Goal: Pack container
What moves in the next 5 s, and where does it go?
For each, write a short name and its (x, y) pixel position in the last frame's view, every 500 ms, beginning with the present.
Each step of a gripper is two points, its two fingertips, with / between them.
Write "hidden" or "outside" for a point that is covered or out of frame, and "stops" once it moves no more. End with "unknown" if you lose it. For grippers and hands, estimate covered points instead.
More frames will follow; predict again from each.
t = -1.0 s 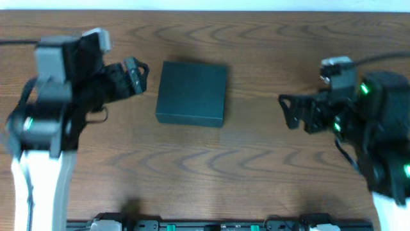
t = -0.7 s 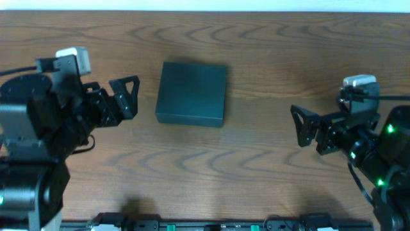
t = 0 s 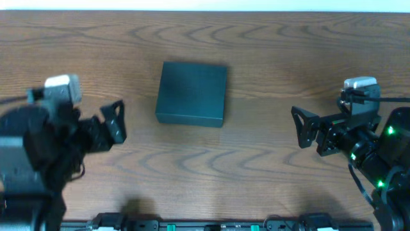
robot's left gripper: (78, 112)/(119, 106) (68, 156)/(104, 143) (80, 153)/(111, 141) (84, 154)/(115, 143) stops
robot's right gripper: (290, 106)/(331, 97) (290, 106)/(331, 97) (290, 106)/(331, 97) (290, 106)/(331, 97) (290, 106)/(331, 97) (290, 106)/(331, 97) (304, 118)/(349, 111) (290, 144)/(328, 139) (280, 151)/(313, 147) (278, 153)/(309, 151) (278, 153)/(309, 151)

